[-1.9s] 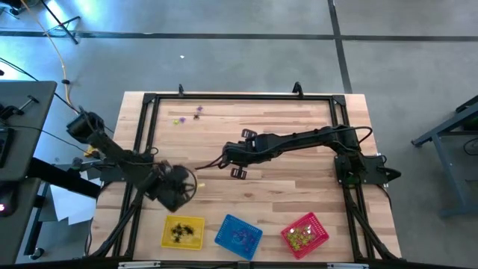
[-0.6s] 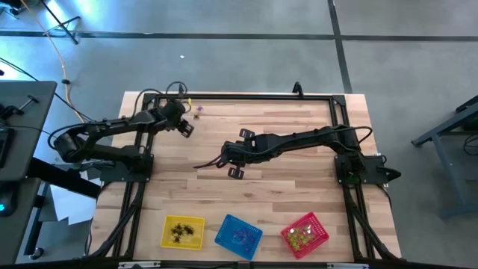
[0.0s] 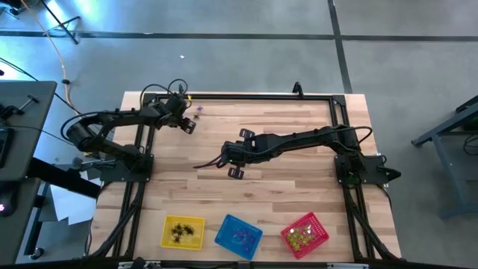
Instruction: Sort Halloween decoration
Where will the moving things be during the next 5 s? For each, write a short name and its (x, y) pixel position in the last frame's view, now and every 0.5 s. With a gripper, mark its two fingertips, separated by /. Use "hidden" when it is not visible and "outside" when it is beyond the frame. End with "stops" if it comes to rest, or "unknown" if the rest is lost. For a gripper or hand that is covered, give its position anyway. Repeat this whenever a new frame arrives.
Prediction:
robot's left gripper: (181, 118)/(187, 122) (181, 118)/(188, 121) (180, 119)/(188, 121) (180, 122)/(186, 124) (184, 125)/(184, 125) (185, 124)/(185, 124) (195, 126)/(195, 126) (205, 164)/(205, 164) (206, 193)/(206, 193) (215, 213)/(215, 213) (217, 228)/(217, 228)
robot's right gripper: (233, 156)/(234, 152) (233, 156)/(234, 152) (233, 156)/(234, 152) (233, 156)/(234, 152) (233, 156)/(234, 152) (233, 156)/(234, 152) (233, 156)/(234, 152) (233, 156)/(234, 152) (231, 156)/(232, 152) (227, 155)/(229, 151) (251, 150)/(253, 146)

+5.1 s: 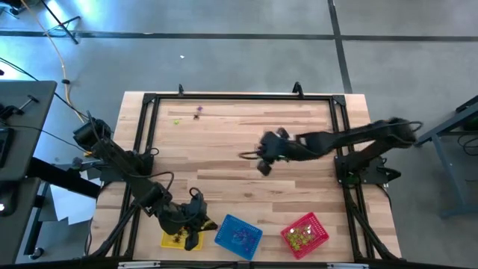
robot's left gripper: (217, 227)/(217, 227) (225, 230)/(225, 231) (232, 247)/(231, 248) (236, 240)/(235, 247) (235, 216)/(235, 223) (219, 162)/(222, 166) (208, 134)/(212, 139) (196, 119)/(202, 122) (191, 116)/(198, 119) (192, 116)/(199, 118) (195, 118)/(198, 119)
robot's right gripper: (254, 153)/(256, 149) (274, 158)/(274, 155) (276, 162)/(277, 159) (276, 164)/(278, 161) stops

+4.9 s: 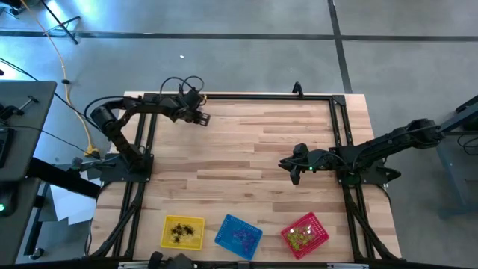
robot's left gripper: (195, 117)/(198, 118) (196, 118)/(196, 118) (197, 116)/(197, 116) (197, 133)/(197, 133) (195, 176)/(195, 176) (183, 216)/(183, 216) (177, 234)/(179, 235) (173, 224)/(179, 228) (185, 171)/(192, 177) (180, 143)/(187, 148) (176, 131)/(183, 134)

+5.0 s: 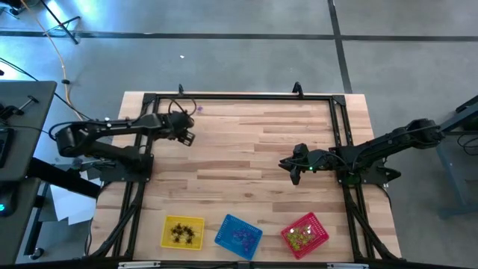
robot's left gripper: (176, 131)/(183, 134) (175, 123)/(182, 126) (175, 119)/(182, 121) (175, 122)/(182, 122) (171, 125)/(176, 124) (171, 124)/(176, 123) (174, 124)/(175, 124) (176, 126)/(176, 126) (195, 125)/(195, 125) (240, 165)/(240, 165) (260, 202)/(260, 202)

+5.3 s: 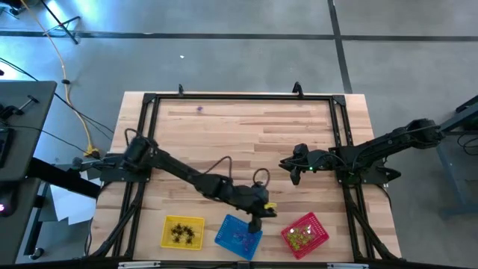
robot's left gripper: (276, 214)/(276, 214) (291, 221)/(291, 222) (293, 229)/(293, 229) (293, 233)/(293, 234) (293, 235)/(293, 236) (294, 236)/(293, 237) (295, 233)/(293, 242) (281, 202)/(282, 211) (258, 174)/(261, 182) (236, 140)/(240, 146) (214, 121)/(220, 123)

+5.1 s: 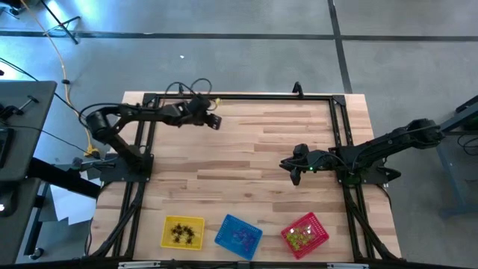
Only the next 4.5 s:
robot's left gripper: (211, 118)/(217, 120) (194, 107)/(201, 108) (194, 109)/(200, 111) (196, 111)/(202, 112) (197, 109)/(202, 110) (199, 111)/(199, 111) (203, 114)/(203, 114) (225, 159)/(225, 159) (231, 221)/(231, 221) (233, 245)/(233, 245)

